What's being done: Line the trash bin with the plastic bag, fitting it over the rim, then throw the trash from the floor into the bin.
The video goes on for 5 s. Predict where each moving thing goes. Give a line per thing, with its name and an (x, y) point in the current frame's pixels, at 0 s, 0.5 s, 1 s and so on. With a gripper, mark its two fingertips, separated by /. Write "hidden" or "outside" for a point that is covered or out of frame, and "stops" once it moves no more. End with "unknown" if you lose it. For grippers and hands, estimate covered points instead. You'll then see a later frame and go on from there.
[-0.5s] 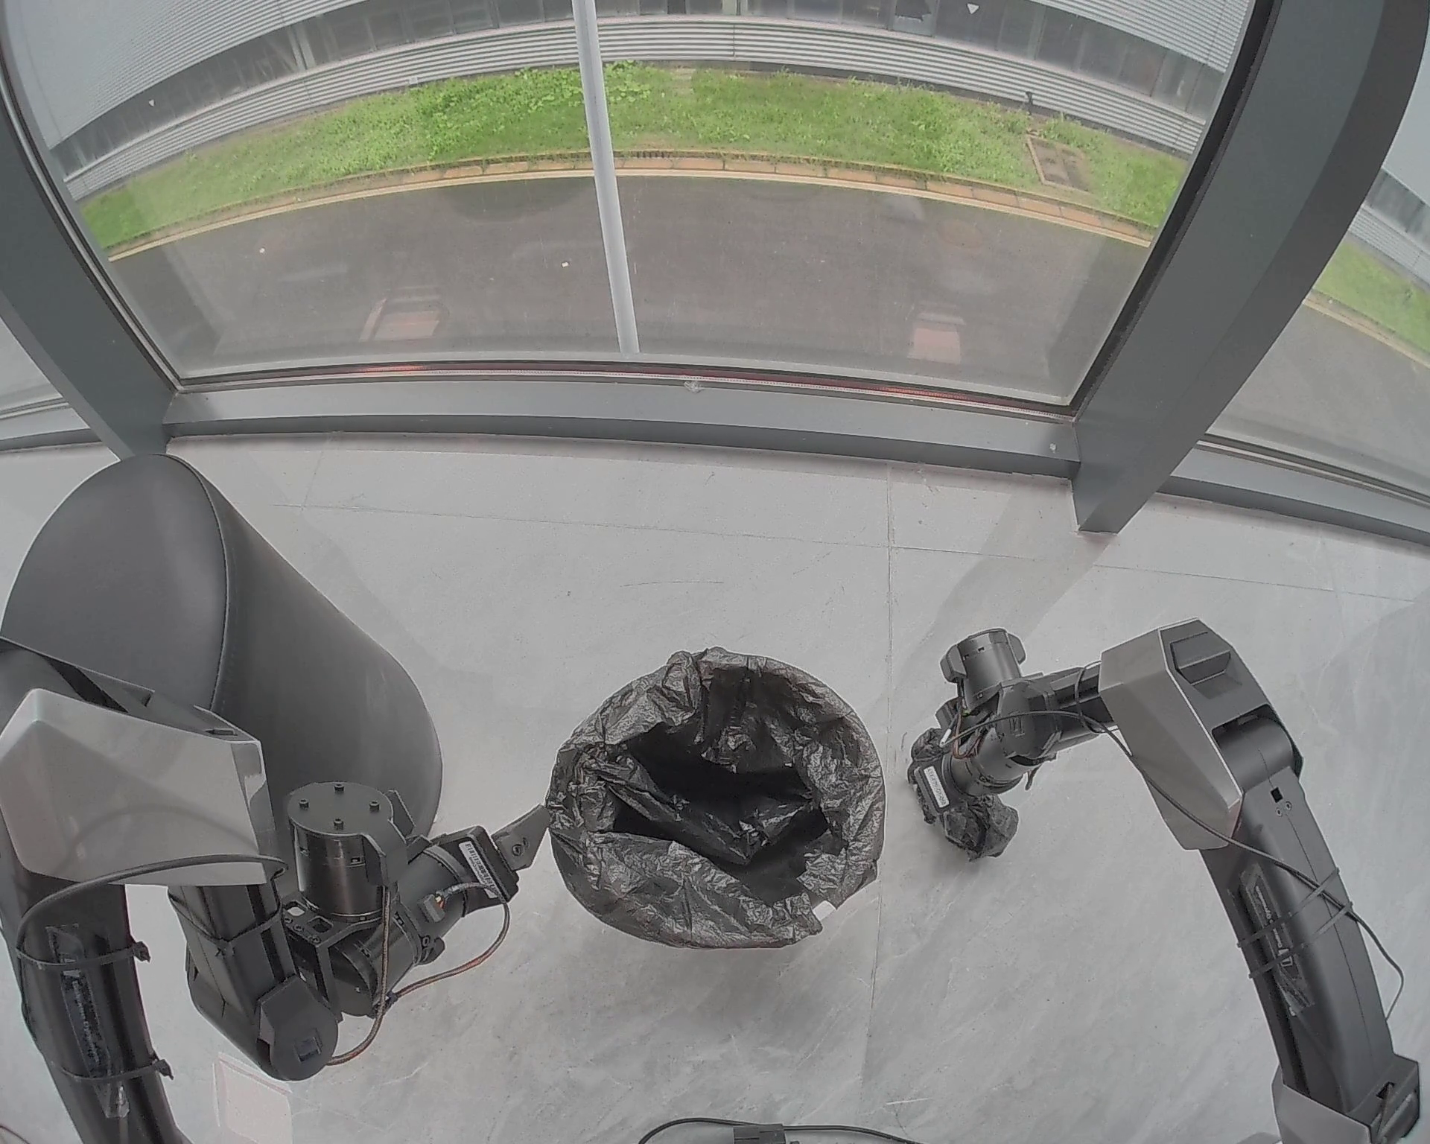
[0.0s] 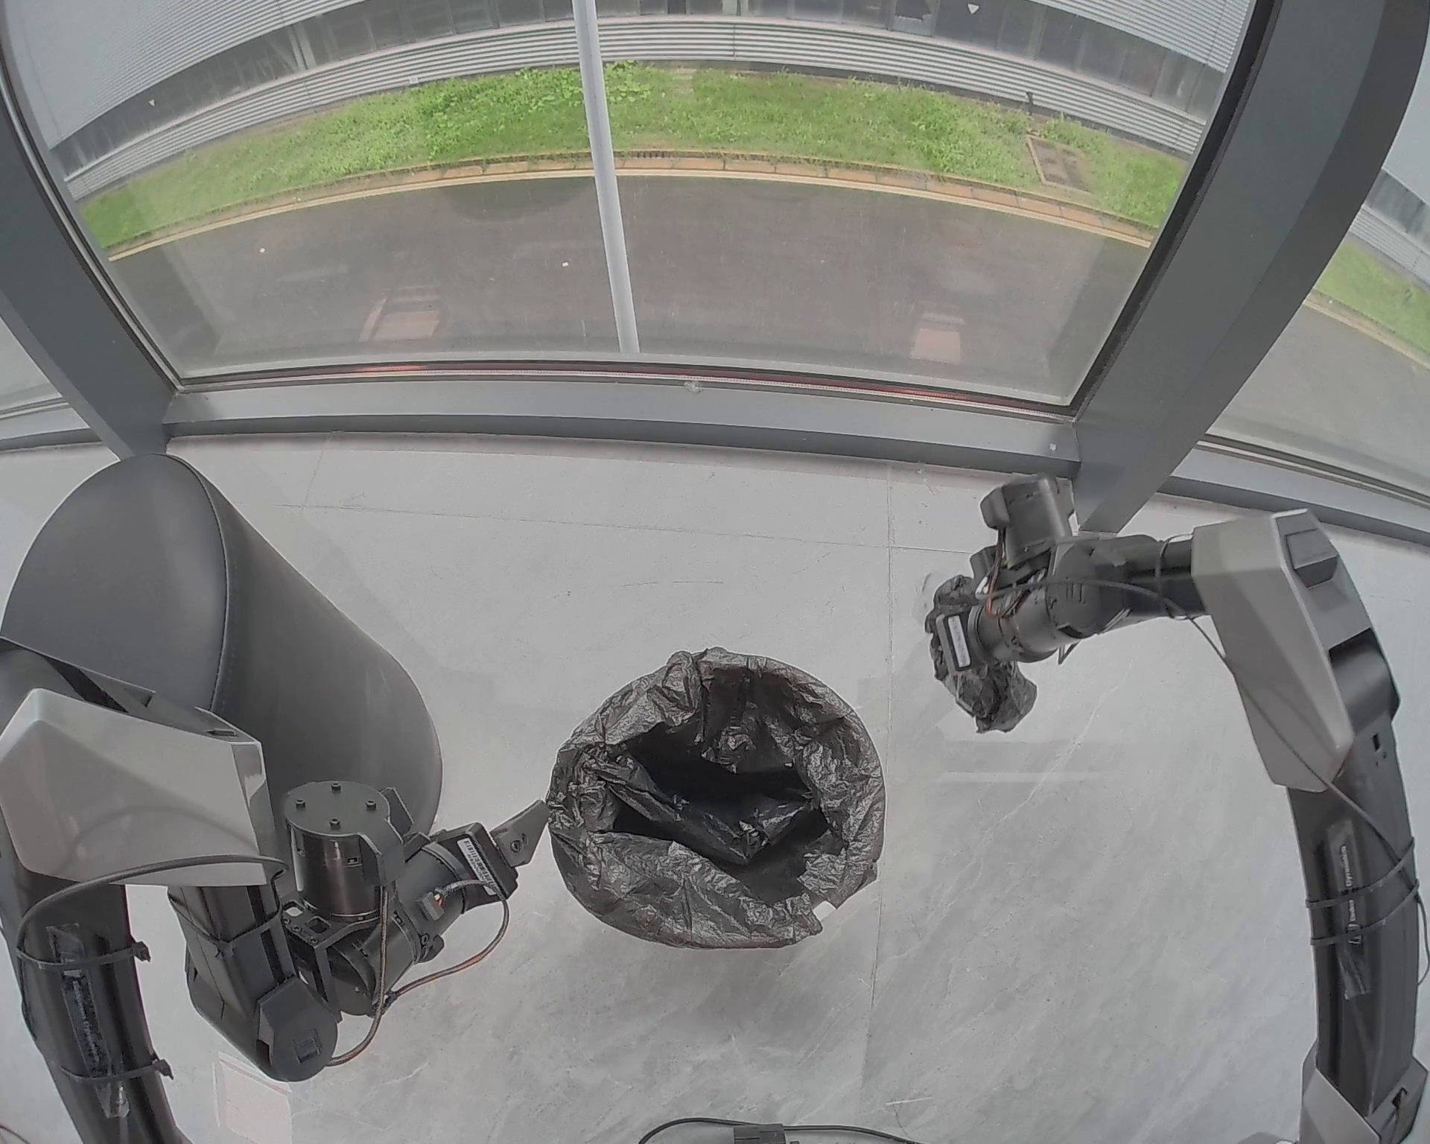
crumpled black plastic trash: (981, 666) (880, 675) (778, 683) (696, 698) (690, 734) (702, 779) (716, 812) (721, 821) stops
clear plastic wrapper: (954, 614) (855, 618) (756, 621) (676, 631) (674, 672) (693, 722) (709, 743) hidden hidden hidden hidden
robot's right gripper: (957, 646)/(964, 644) (907, 574)/(916, 572) (789, 642)/(799, 638) (675, 745)/(685, 739) (676, 774)/(686, 768) (629, 793)/(742, 735) (611, 806)/(726, 755) (596, 814)/(699, 778) (620, 800)/(712, 774) (635, 804)/(725, 780) (651, 761)/(756, 734)

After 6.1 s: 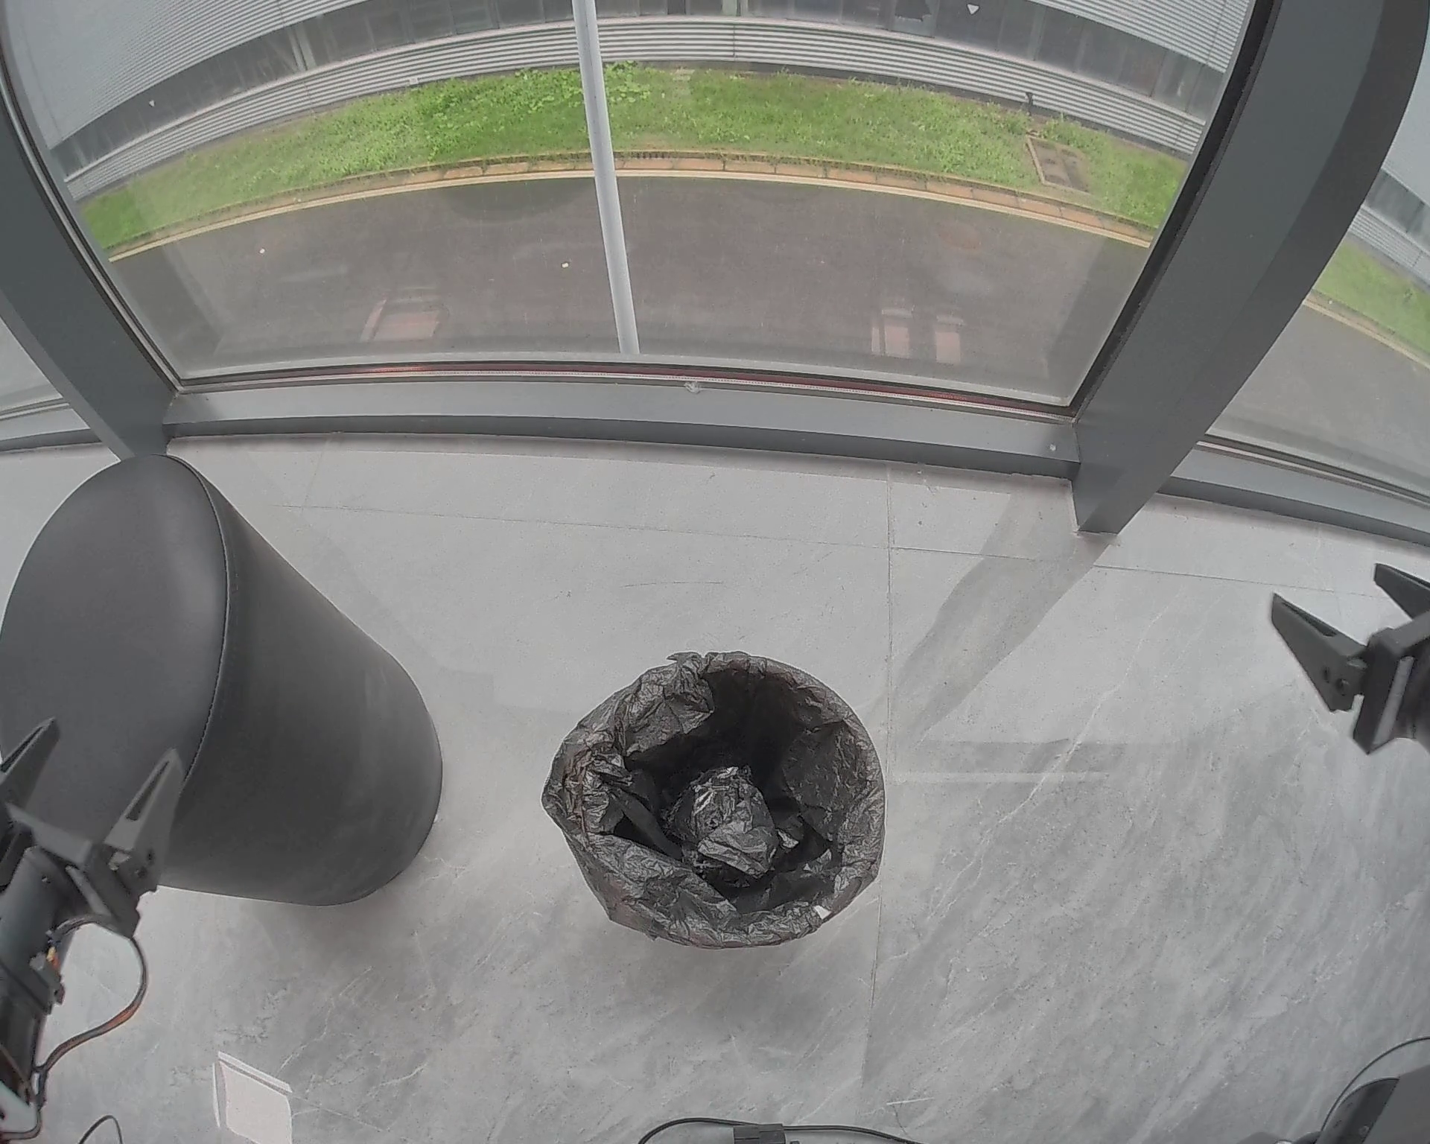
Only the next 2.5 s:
robot's left gripper: (64, 734)/(178, 766) outside/(35, 879) outside/(58, 942) (9, 958)/(91, 967) (55, 976)/(145, 1001) (62, 972)/(166, 1017)
robot's right gripper: (1289, 603)/(1386, 575) outside outside (1384, 923)/outside (1332, 983)/(1414, 905) (1337, 978)/(1415, 905)

